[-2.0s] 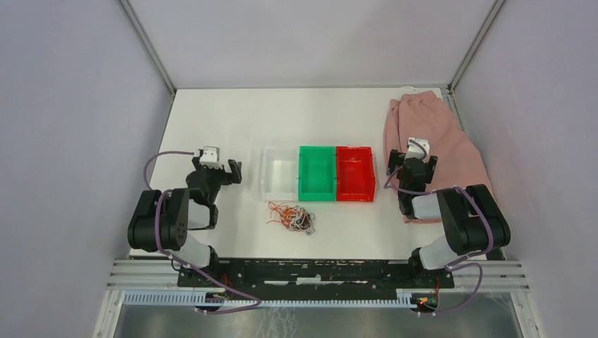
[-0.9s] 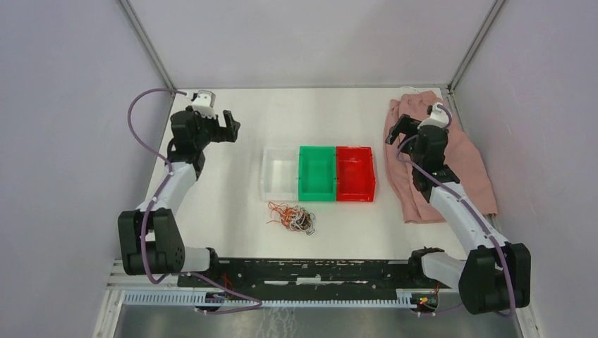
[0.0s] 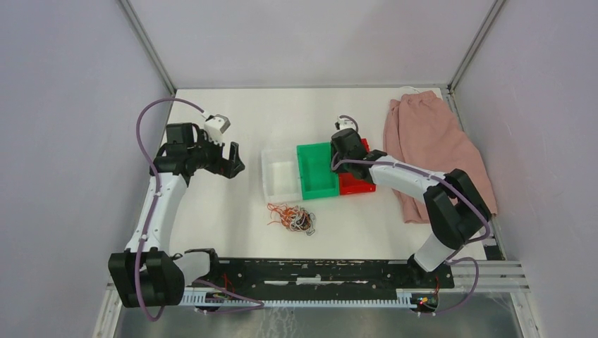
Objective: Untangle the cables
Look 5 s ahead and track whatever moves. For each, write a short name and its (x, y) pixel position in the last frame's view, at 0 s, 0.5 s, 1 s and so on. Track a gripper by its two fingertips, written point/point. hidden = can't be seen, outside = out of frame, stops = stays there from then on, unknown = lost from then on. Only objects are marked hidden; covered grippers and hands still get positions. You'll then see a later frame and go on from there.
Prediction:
clear plastic bin: (281, 175) (277, 153) stops
green plastic bin: (318, 171) (313, 154) stops
red plastic bin: (354, 167) (350, 156) stops
tangled cable bundle: (293, 218) (293, 218) (293, 218) (293, 218) (292, 219) (292, 219) (293, 219) (292, 209) (278, 199) stops
thin orange cable: (283, 214) (283, 214) (283, 214) (283, 215) (283, 216) (282, 217) (284, 216) (283, 205) (274, 195) stops
robot's left gripper: (223, 157)/(244, 166) (224, 159)/(244, 170) (234, 170)/(250, 185) (256, 184)/(263, 204) (268, 189)/(272, 204) (273, 196)/(273, 208) (276, 200)/(276, 203) (272, 189)/(272, 189) (268, 175)/(268, 175) stops
robot's right gripper: (333, 164)/(339, 164) (328, 150)/(336, 151) (307, 155)/(328, 152) (294, 211)/(308, 205) (303, 215)/(306, 214) (306, 215)/(308, 215) (308, 215)/(309, 214) (310, 212)/(311, 211) (296, 193)/(313, 184) (271, 180)/(287, 169) (263, 176)/(277, 167)

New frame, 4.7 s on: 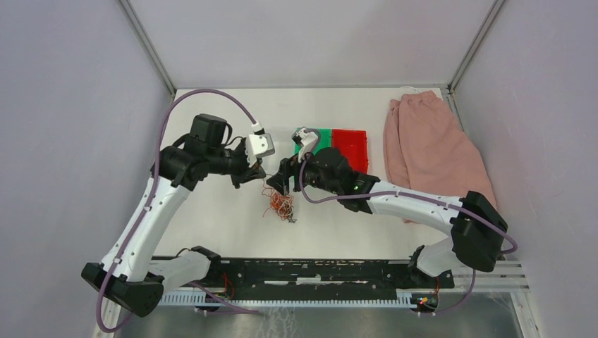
thin orange cable: (277, 199) (270, 193) (274, 193) (277, 192) (277, 191) (277, 189) (277, 186) (276, 185) (275, 187) (273, 186) (273, 167)
robot's left gripper: (266, 176)/(266, 176) (266, 176)/(266, 176) (260, 169)/(270, 196) (269, 174)/(276, 196) (266, 176)/(266, 177) (267, 169)/(267, 169) (268, 174)/(268, 174) (266, 173)/(266, 173) (266, 181)/(266, 181) (269, 176)/(269, 176) (266, 161)/(266, 161)
robot's right gripper: (268, 180)/(283, 170) (269, 169)/(270, 168) (281, 168)/(281, 168) (273, 170)/(273, 170) (275, 173)/(275, 173) (268, 179)/(281, 172) (272, 176)/(288, 169) (272, 184)/(288, 173) (269, 169)/(285, 161) (258, 169)/(275, 162) (263, 173)/(280, 167)

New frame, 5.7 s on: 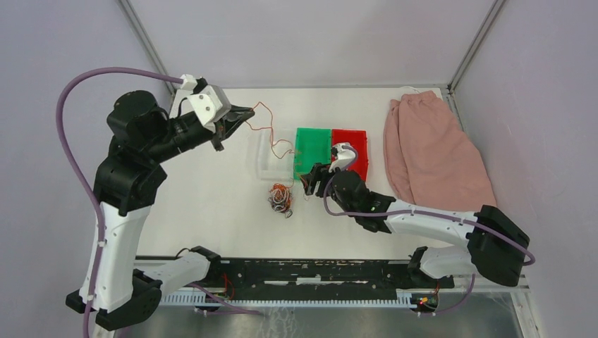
thin orange cable: (274, 140) (273, 139) (272, 133) (270, 119) (269, 108) (267, 91) (270, 85) (271, 57) (276, 74) (274, 61) (275, 87)
robot's left gripper: (255, 110)/(255, 110) (264, 94)/(264, 94) (259, 81)/(259, 81) (255, 51)/(255, 51) (255, 29)/(255, 29) outside outside (257, 24)/(257, 24) (266, 41)/(266, 41) outside (256, 21)/(256, 21)
robot's right gripper: (302, 175)/(319, 172) (308, 165)/(331, 164) (309, 164)/(332, 162) (311, 167)/(334, 165) (311, 167)/(334, 166) (312, 167)/(335, 166) (312, 169)/(335, 167) stops

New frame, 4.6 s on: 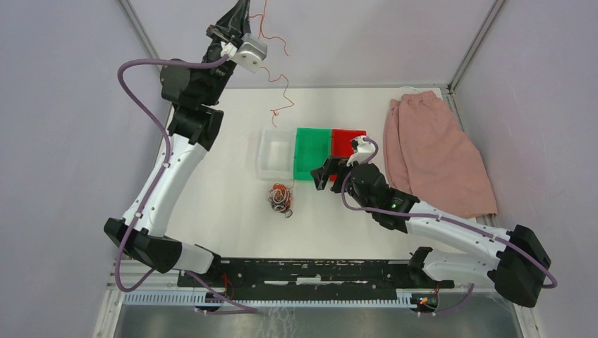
thin orange cable: (274, 60) (275, 91) (277, 133) (279, 146) (280, 155) (281, 155) (278, 149) stops
robot's left gripper: outside (259, 29)/(259, 29) (270, 97)/(270, 97) (271, 121)/(271, 121) (276, 139)/(276, 139) (272, 128)/(281, 146) (266, 120)/(276, 137) (272, 140)/(276, 146) (277, 150)/(278, 151) (274, 122)/(283, 138) (254, 135)/(268, 156)
robot's right gripper: (313, 170)/(336, 169) (314, 172)/(338, 171) (319, 173)/(342, 173) (320, 174)/(343, 173) (323, 174)/(347, 174) (325, 175)/(349, 175) (320, 175)/(344, 175) (316, 177)/(339, 176) (316, 177)/(339, 176) (313, 176)/(336, 174) (279, 191)/(298, 184)

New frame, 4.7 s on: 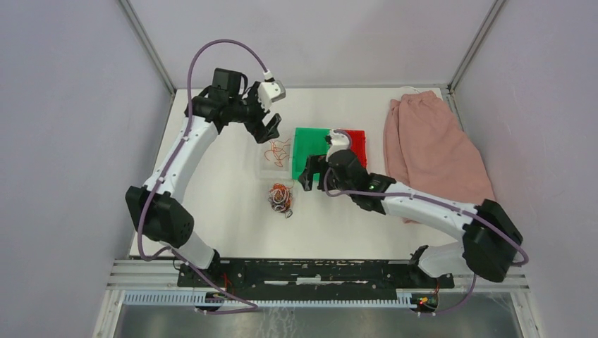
tangled cable bundle: (280, 199) (280, 199) (283, 201) (283, 203) (287, 210) (289, 212) (289, 212) (289, 212) (289, 212) (286, 213) (284, 214)
robot's left gripper: (267, 114)/(279, 135) (248, 154)/(262, 174) (251, 181)/(261, 197) (262, 182)/(268, 192) (265, 190)/(270, 201) (269, 188)/(273, 197) (268, 185)/(272, 195) (267, 191)/(270, 197) (273, 185)/(274, 190) (267, 188)/(268, 191) (268, 185)/(270, 190)
robot's right gripper: (300, 178)/(322, 175) (280, 200)/(295, 193) (298, 207)/(300, 206) (282, 199)/(289, 195) (293, 209)/(293, 209) (295, 198)/(306, 193) (296, 203)/(305, 200) (292, 193)/(292, 193) (286, 191)/(294, 187) (285, 200)/(288, 198) (281, 191)/(281, 191)

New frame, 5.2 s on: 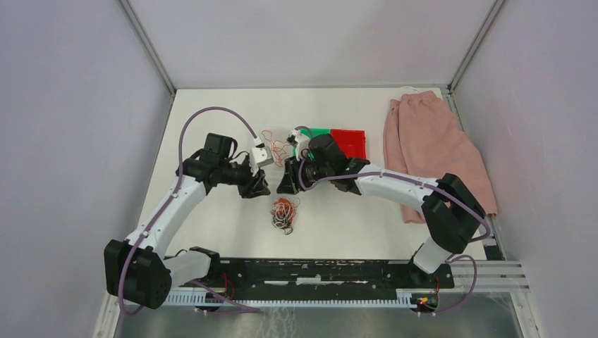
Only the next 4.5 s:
tangled cable bundle: (284, 214) (282, 214) (280, 214) (273, 213) (269, 213) (267, 207) (268, 199) (269, 200) (270, 206) (271, 211)
robot's right gripper: (278, 190)/(285, 187) (283, 205)/(289, 197) (279, 203)/(281, 199) (277, 198)/(277, 198) (270, 199)/(270, 199) (272, 201)/(272, 200) (281, 198)/(290, 186) (273, 190)/(279, 177) (269, 199)/(271, 188) (269, 202)/(269, 190)

